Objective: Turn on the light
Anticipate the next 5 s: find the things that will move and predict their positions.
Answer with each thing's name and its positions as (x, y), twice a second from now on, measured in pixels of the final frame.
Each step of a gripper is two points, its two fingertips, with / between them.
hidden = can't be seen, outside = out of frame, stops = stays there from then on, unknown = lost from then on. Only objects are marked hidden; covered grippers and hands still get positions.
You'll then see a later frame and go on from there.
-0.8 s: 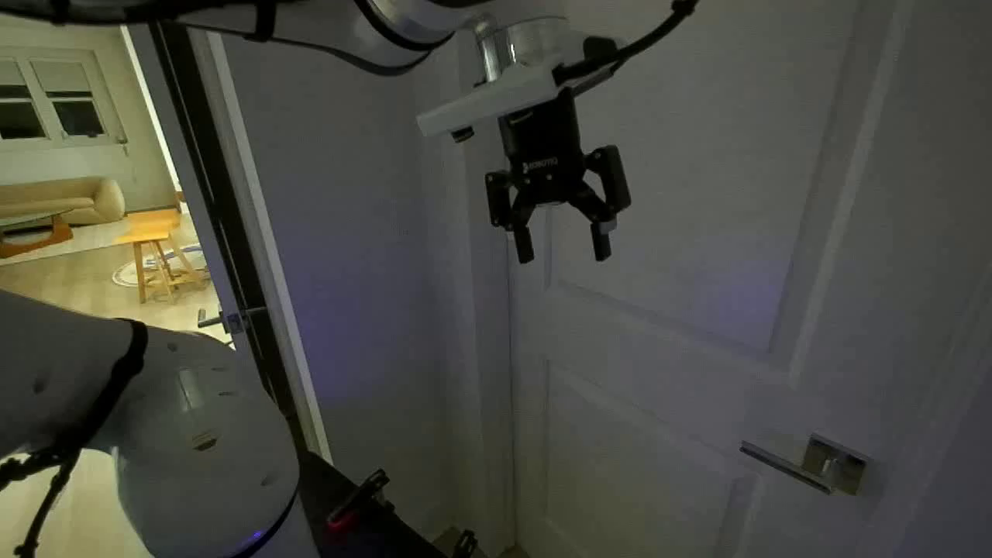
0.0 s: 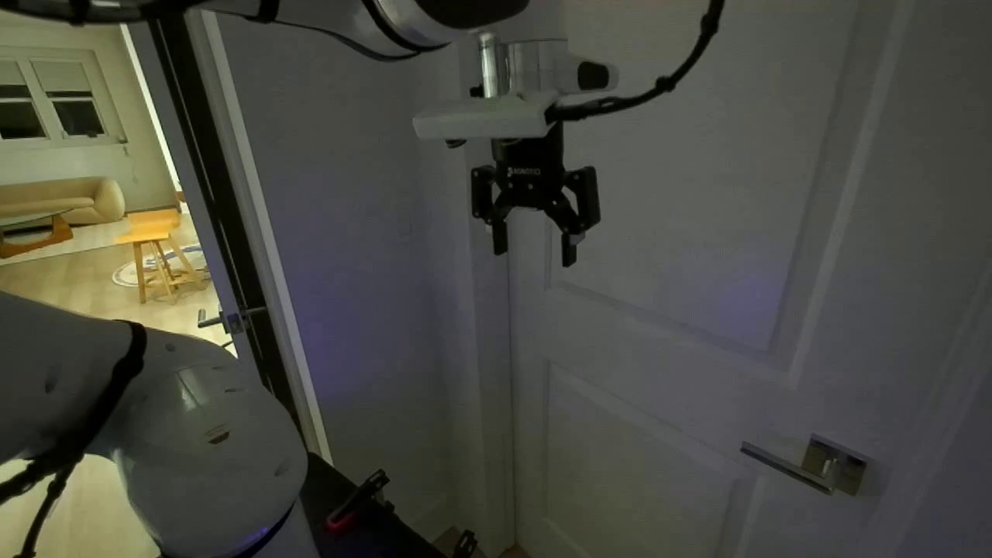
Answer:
gripper: (571, 263)/(507, 253) (514, 266)/(461, 242) (474, 263)/(425, 241) (449, 253)/(401, 238) (434, 239)/(387, 228) (413, 227)/(367, 221) (403, 225)/(358, 222) (391, 234)/(371, 234) (403, 240)/(402, 240) (412, 240)/(411, 240) (415, 236)/(414, 236)

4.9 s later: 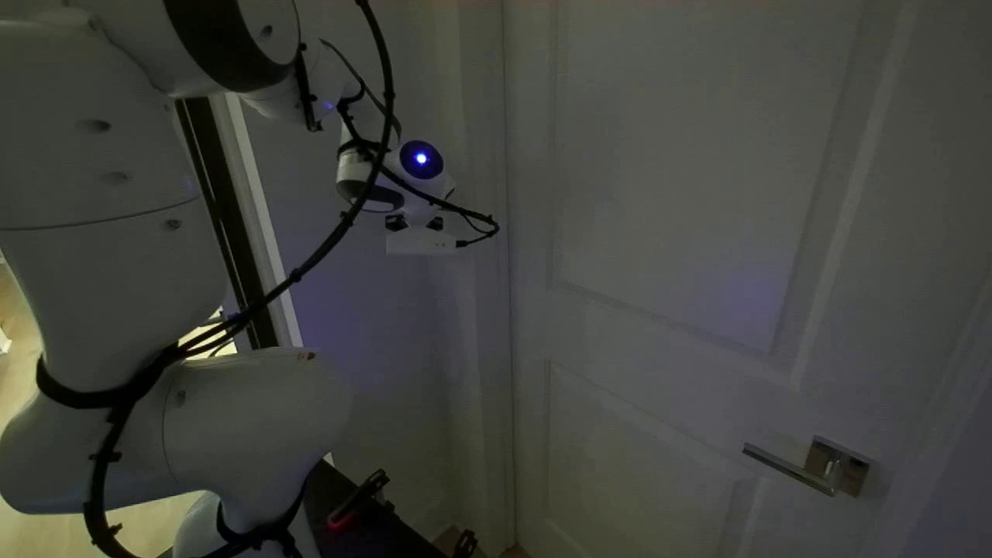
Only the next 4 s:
gripper: (415, 237)/(414, 237) (412, 226)/(412, 226) (408, 219)/(407, 219) (404, 220)/(404, 220) (407, 222)/(407, 222) (412, 223)/(412, 223) (427, 242)/(427, 242) (432, 263)/(419, 261) (428, 255)/(397, 243)

